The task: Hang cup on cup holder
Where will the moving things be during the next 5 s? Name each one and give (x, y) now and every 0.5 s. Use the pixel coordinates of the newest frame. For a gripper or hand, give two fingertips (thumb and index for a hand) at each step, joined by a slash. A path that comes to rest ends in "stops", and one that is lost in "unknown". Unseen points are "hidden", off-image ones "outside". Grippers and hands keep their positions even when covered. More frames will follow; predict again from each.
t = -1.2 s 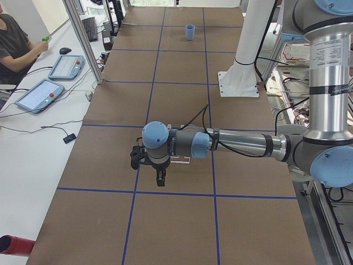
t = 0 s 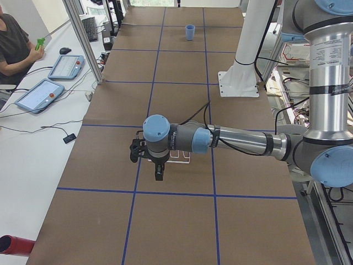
light blue cup: (190, 33) (190, 33) (190, 33) (190, 33) (190, 33) (190, 33) (190, 32) (190, 32) (190, 31) (188, 30) (182, 27)
person's hand: (40, 46)/(43, 47) (41, 47)/(45, 49) (41, 47)/(46, 51) stops
robot's left gripper: (160, 176)/(162, 157) (159, 175)/(161, 156) (159, 175)/(161, 156) (159, 175)/(161, 155) (158, 175)/(161, 156) (158, 175)/(161, 156) (158, 175)/(161, 156) (158, 174)/(161, 155) (158, 175)/(161, 156) (157, 174)/(160, 155) (152, 158)/(156, 139)
robot's right gripper: (179, 8)/(178, 4) (179, 10)/(178, 6) (182, 11)/(181, 7) (187, 17)/(185, 13) (188, 21)/(186, 17) (189, 26)/(187, 21) (190, 28)/(188, 24) (190, 31)/(188, 27) (189, 30)/(189, 29) (188, 26)/(187, 26) (182, 24)/(182, 24)

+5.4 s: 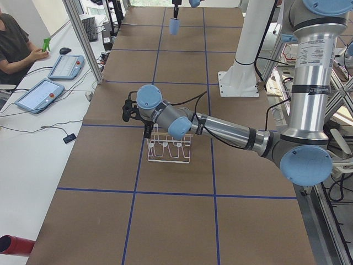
light blue cup: (174, 26) (174, 26) (174, 25) (173, 25) (176, 23) (178, 21) (180, 19) (182, 18) (184, 17) stops
robot's left gripper: (148, 133)/(151, 115) (146, 103)/(148, 86) (150, 87)/(152, 71) (162, 66)/(159, 50) (170, 54)/(165, 38) (174, 50)/(169, 35) (178, 45)/(172, 30) (181, 40)/(175, 26) (184, 32)/(177, 19) (184, 31)/(176, 17) (186, 30)/(178, 17)
robot's right gripper: (174, 24)/(174, 24) (169, 23)/(169, 23) (170, 24)/(170, 24) (174, 25)/(175, 25) (178, 25)/(179, 25) (180, 22)/(180, 23) (182, 22)/(182, 22) (183, 21)/(184, 22) (186, 21)/(187, 22) stops

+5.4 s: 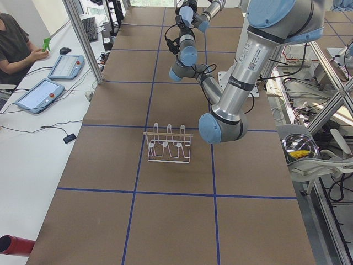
light blue cup: (186, 15) (186, 15) (187, 15) (186, 16) (184, 16) (172, 42) (160, 68) (151, 88) (142, 108) (146, 115) (151, 121)
robot's left gripper: (188, 30)/(180, 17) (189, 30)/(181, 17) (189, 26)/(183, 16) (190, 26)/(184, 16) (187, 27)/(182, 17) (169, 49)/(167, 37) (149, 74)/(148, 61) (136, 94)/(138, 82) (140, 110)/(142, 100) (147, 121)/(150, 112) (150, 122)/(152, 113)
robot's right gripper: (188, 21)/(188, 22) (188, 22)/(189, 22) (188, 21)/(189, 23) (185, 15)/(191, 25) (179, 7)/(185, 21) (171, 6)/(174, 17) (164, 9)/(165, 15) (161, 8)/(160, 8) (164, 13)/(162, 9) (168, 12)/(165, 8) (169, 12)/(166, 8)

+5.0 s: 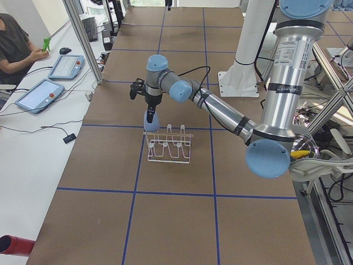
light blue cup: (151, 121) (154, 123) (156, 124) (158, 127) (159, 131) (159, 131) (159, 131) hidden hidden (159, 131) (159, 131)
robot's left gripper: (150, 122)/(152, 113) (152, 123)/(155, 114) (154, 126)/(157, 116) (155, 127)/(158, 117) (155, 126)/(159, 114) (148, 128)/(153, 115) (136, 158)/(144, 142) (144, 176)/(150, 158) (145, 174)/(150, 156) (143, 179)/(149, 160) (144, 184)/(149, 165)
robot's right gripper: (169, 12)/(166, 8) (169, 12)/(166, 8) (169, 12)/(166, 8) (169, 11)/(166, 7) (169, 11)/(166, 7) (168, 9)/(166, 6) (169, 6)/(167, 2) (172, 6)/(170, 1) stops

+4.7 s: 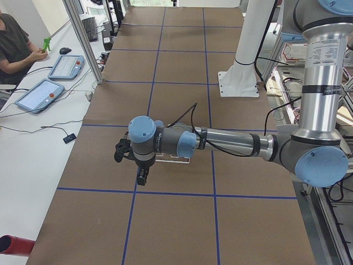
robot's left gripper: (144, 182)/(149, 163) (144, 185)/(149, 166) (145, 187)/(149, 167) (144, 188)/(149, 169) (146, 191)/(150, 172) (149, 194)/(152, 174) (150, 195)/(152, 175) (150, 194)/(152, 174) (149, 194)/(152, 174) (149, 193)/(151, 174) (148, 191)/(151, 171)

